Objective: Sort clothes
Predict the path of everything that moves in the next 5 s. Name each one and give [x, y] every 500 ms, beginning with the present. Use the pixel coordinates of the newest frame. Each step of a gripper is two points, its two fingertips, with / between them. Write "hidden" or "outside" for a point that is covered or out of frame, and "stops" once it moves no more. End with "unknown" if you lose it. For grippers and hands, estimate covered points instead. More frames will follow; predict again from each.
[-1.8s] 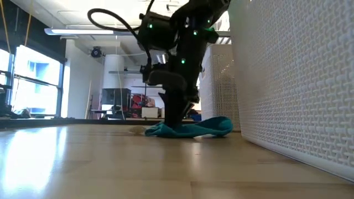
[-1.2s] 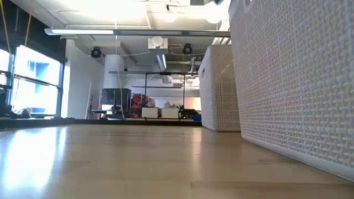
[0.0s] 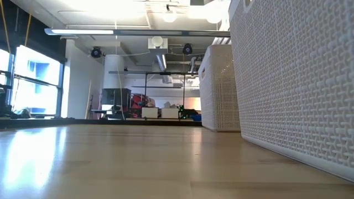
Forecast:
white woven basket: [296, 82] [296, 82] [295, 83] [294, 83] [294, 83] [294, 83] [294, 83] [294, 83] [291, 78] [288, 76] [285, 82]
robot's right gripper: outside [236, 29]/[245, 35] [254, 25]/[260, 34] outside outside outside [268, 11]/[268, 11] [262, 30]/[262, 30] [269, 25]/[269, 25] [282, 9]/[282, 9] [274, 20]/[274, 20]

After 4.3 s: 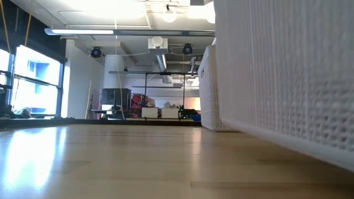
white woven basket: [289, 74] [286, 80] [283, 86] [281, 90] [281, 90] [281, 90] [281, 90] [281, 90] [288, 86] [296, 82] [296, 82]
robot's right gripper: [277, 9]/[277, 9] [278, 16]/[278, 16] [270, 31]/[270, 31] [263, 37]/[263, 37] [263, 37]/[263, 37] [263, 38]/[263, 38] [262, 0]/[262, 0] outside outside outside outside

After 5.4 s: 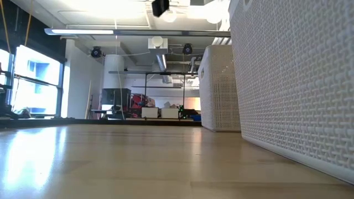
white woven basket: [296, 82] [296, 82] [295, 81] [296, 81] [297, 81] [294, 82] [290, 80] [286, 81] [285, 83] [287, 82] [290, 81]
white woven basket: [230, 88] [230, 88] [232, 88] [230, 83] [231, 81] [229, 84] [230, 88] stops
robot's left gripper: outside outside outside [209, 6]/[209, 6] [221, 4]/[221, 4] [225, 2]/[225, 2] outside outside outside outside outside
robot's right gripper: outside [284, 42]/[284, 42] [281, 45]/[281, 45] [286, 78]/[286, 78] [280, 63]/[280, 63] [278, 69]/[278, 69] [279, 40]/[279, 40] [282, 59]/[282, 59] stops

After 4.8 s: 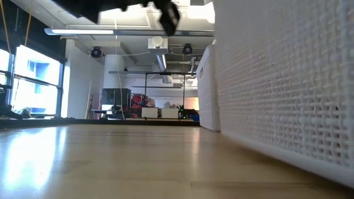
robot's left gripper: outside outside outside [124, 8]/[124, 8] [101, 35]/[101, 35] [92, 59]/[92, 59] [90, 64]/[90, 64] [84, 38]/[84, 38] stops
robot's right gripper: [281, 60]/[281, 60] [281, 60]/[281, 60] [281, 60]/[281, 60] [281, 60]/[281, 60] [281, 60]/[281, 60] [281, 60]/[281, 60] [281, 60]/[281, 60] [281, 60]/[281, 60] [281, 60]/[281, 60] [282, 49]/[282, 49] [283, 45]/[283, 45]

